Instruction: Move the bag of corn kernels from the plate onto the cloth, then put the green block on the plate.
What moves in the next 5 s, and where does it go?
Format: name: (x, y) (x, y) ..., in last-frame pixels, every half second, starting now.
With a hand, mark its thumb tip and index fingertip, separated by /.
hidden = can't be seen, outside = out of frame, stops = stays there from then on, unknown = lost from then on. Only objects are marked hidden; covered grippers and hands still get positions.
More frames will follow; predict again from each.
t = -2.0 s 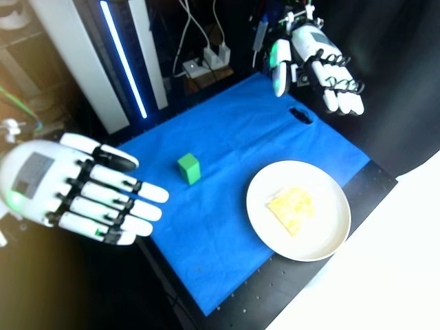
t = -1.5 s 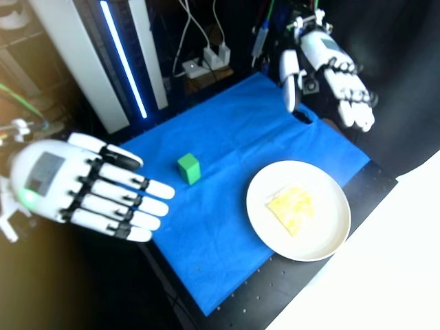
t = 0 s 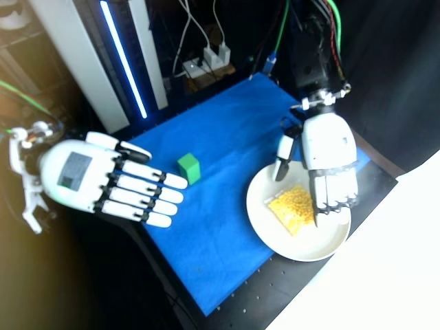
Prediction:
bag of yellow corn kernels: (291, 210) (293, 205) (295, 200) (291, 181) (283, 145) (269, 127) (257, 136) stops
left robot hand: (151, 157)/(186, 184) (150, 159)/(186, 184) (150, 160)/(186, 184) (150, 158)/(186, 184) (151, 157)/(187, 183) (151, 157)/(187, 184) (151, 151)/(189, 178) (157, 144)/(197, 169) (168, 152)/(205, 172) (176, 162)/(204, 174) (180, 162)/(206, 170)
right robot hand: (276, 180)/(321, 225) (284, 182)/(317, 218) (291, 184)/(312, 210) (290, 171)/(304, 194) (282, 135)/(293, 158) (267, 115)/(282, 139) (248, 112)/(281, 136) (244, 98)/(296, 118) (251, 96)/(306, 111) (257, 95)/(314, 106) (258, 95)/(314, 105)

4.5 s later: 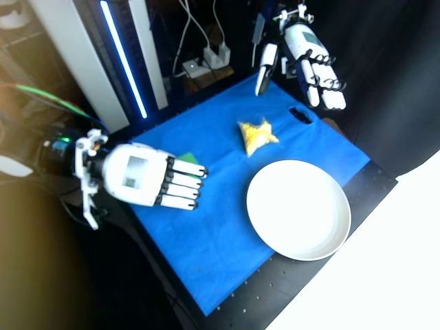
green block: (188, 168) (191, 164) (190, 157) hidden hidden hidden hidden (275, 216) (280, 206) hidden hidden
left robot hand: (176, 162)/(204, 174) (180, 162)/(206, 170) (177, 155)/(207, 162) (205, 170)/(235, 179) (233, 185)/(264, 197) (261, 201)/(292, 214) (261, 208)/(290, 222) (263, 213)/(290, 229) (270, 202)/(297, 217) (271, 199)/(304, 216) (271, 187)/(322, 209)

